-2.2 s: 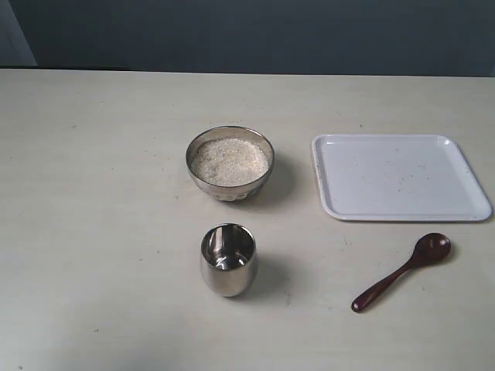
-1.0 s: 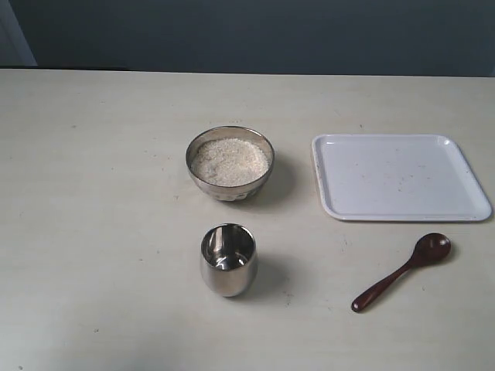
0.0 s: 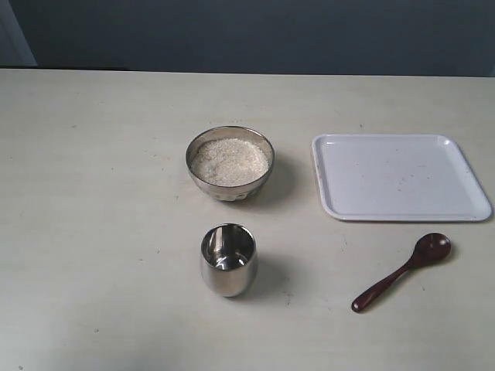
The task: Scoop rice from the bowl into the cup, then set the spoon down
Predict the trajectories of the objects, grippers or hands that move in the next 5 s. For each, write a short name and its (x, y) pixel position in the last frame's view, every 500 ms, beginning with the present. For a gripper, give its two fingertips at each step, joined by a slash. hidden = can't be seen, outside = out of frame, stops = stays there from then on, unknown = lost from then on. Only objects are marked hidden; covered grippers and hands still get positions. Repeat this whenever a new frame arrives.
dark wooden spoon: (405, 269) (405, 269) (405, 269) (405, 269) (405, 269) (405, 269) (405, 269) (405, 269) (405, 269) (405, 272) (414, 227)
robot's right gripper: outside outside (436, 291)/(436, 291) (366, 239)/(372, 248) (378, 262)/(409, 296) (365, 278)/(396, 312) (357, 283)/(387, 317) (357, 284)/(387, 318) (359, 290)/(389, 324) (367, 298)/(378, 310) (379, 298)/(394, 306)

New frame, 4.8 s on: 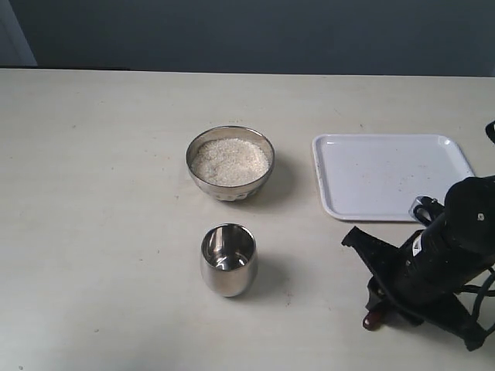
dark wooden spoon: (405, 277) (426, 151) (396, 110) (332, 124) (268, 138) (267, 155) (267, 156) (269, 160) (270, 164) (267, 158) (269, 153)
robot's right gripper: (371, 312)/(385, 323) (455, 210)/(474, 208) (422, 146)/(433, 134) (365, 129)/(368, 115) (325, 143)/(326, 129) (315, 158)/(315, 145) (315, 156)/(315, 142) (314, 164)/(314, 151) (314, 174)/(314, 162) (313, 154)/(312, 141) (327, 144)/(326, 131)

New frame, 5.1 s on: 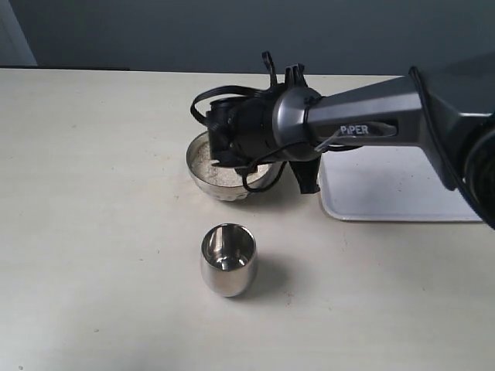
dark wooden spoon: (269, 152) hidden hidden (258, 156) (261, 155) (257, 162) (263, 155) (258, 151) (262, 159) (268, 185) (274, 214)
robot's right gripper: (327, 138)/(325, 126) (311, 143)/(308, 130) (309, 154)/(305, 142) (306, 164)/(303, 152) (310, 162)/(309, 150) (306, 173)/(305, 161) (312, 173)/(313, 161) (308, 172)/(309, 160) (307, 173)/(309, 161) (329, 199)/(331, 186) (331, 255)/(333, 239)

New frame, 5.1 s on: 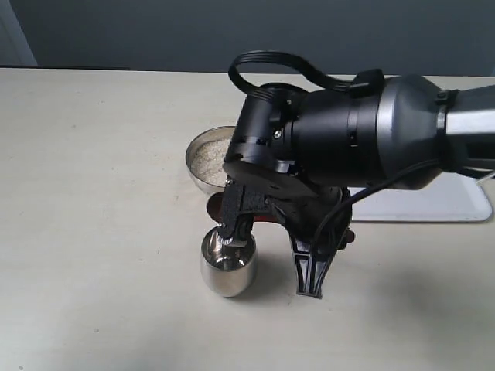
dark wooden spoon: (275, 220) hidden hidden (279, 245) (286, 239) (293, 232) (348, 198) (395, 162) (385, 139) (382, 146) (384, 160)
robot's right gripper: (332, 244)/(333, 229) (341, 252)/(341, 235) (325, 234)/(325, 217) (344, 249)/(345, 233) (327, 243)/(327, 227) (348, 268)/(352, 251) (391, 256)/(404, 245) (399, 204)/(413, 202) (380, 186)/(393, 186) (375, 198)/(387, 196) (387, 205)/(399, 204)

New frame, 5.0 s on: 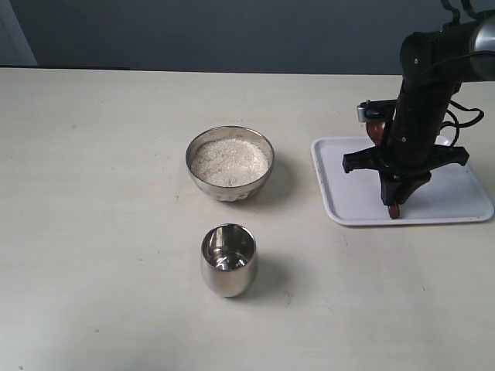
dark wooden spoon: (384, 160) (388, 157) (375, 176) (370, 180) stops
robot's right gripper: (387, 205)/(399, 204) (393, 203)/(406, 202) (391, 208)/(410, 206) (391, 191)/(406, 190) (401, 71)/(401, 71) (476, 127)/(476, 127) outside outside outside outside outside

